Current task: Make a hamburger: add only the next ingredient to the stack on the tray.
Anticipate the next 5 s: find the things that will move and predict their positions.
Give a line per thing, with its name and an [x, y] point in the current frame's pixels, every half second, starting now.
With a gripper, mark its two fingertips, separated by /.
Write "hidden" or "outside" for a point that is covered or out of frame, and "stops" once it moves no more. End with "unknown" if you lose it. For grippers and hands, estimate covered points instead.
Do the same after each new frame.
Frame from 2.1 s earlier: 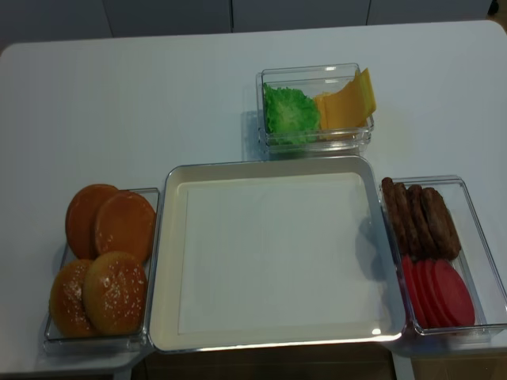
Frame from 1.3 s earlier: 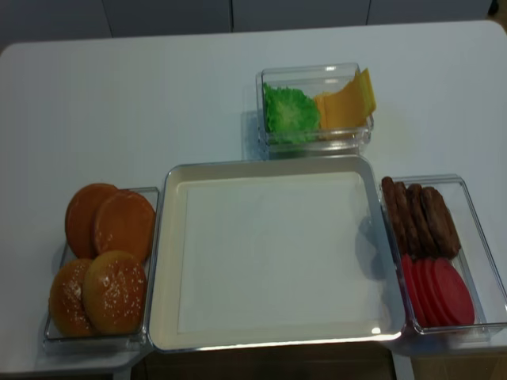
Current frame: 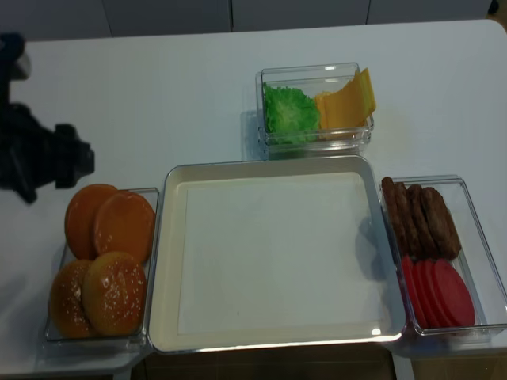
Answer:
plain bottom bun: [93, 222] [93, 222] [93, 222] [93, 222] [93, 222] [93, 222] [93, 222] [95, 217] [96, 212] stops
sesame top bun: [79, 299] [79, 299] [79, 299] [79, 299] [79, 299] [79, 299] [79, 299] [78, 295] [77, 289] stops
black robot gripper: [90, 173]/[93, 164] [103, 157]/[107, 148] [87, 180]/[93, 170] [92, 186]/[98, 176] [92, 191]/[99, 182] [88, 208]/[96, 197] [92, 216]/[100, 205] [95, 210]/[102, 199] [92, 200]/[100, 190] stops

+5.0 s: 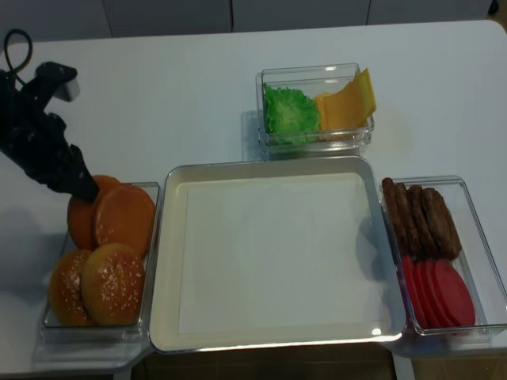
plain bottom bun: [96, 213] [100, 196] [104, 179] [108, 161] [169, 176] [231, 192] hidden hidden hidden hidden hidden
black robot gripper: [91, 202]/[98, 192] [95, 186]/[101, 176] [98, 170]/[104, 160] [102, 153]/[108, 144] [161, 178]/[166, 169] [221, 204]/[226, 195] [250, 224]/[253, 215] [265, 240]/[268, 231] [277, 254]/[277, 241] [280, 262]/[277, 239] [284, 270]/[276, 237]

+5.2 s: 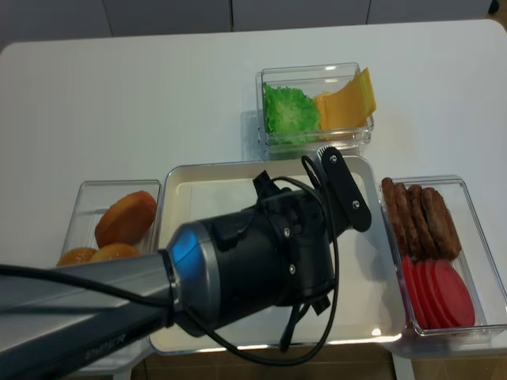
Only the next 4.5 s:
black robot gripper: [285, 272]/[276, 237] [290, 269]/[279, 233] [282, 253]/[278, 225] [224, 211]/[233, 194] [131, 167]/[137, 150] [57, 267]/[67, 247] outside outside outside outside

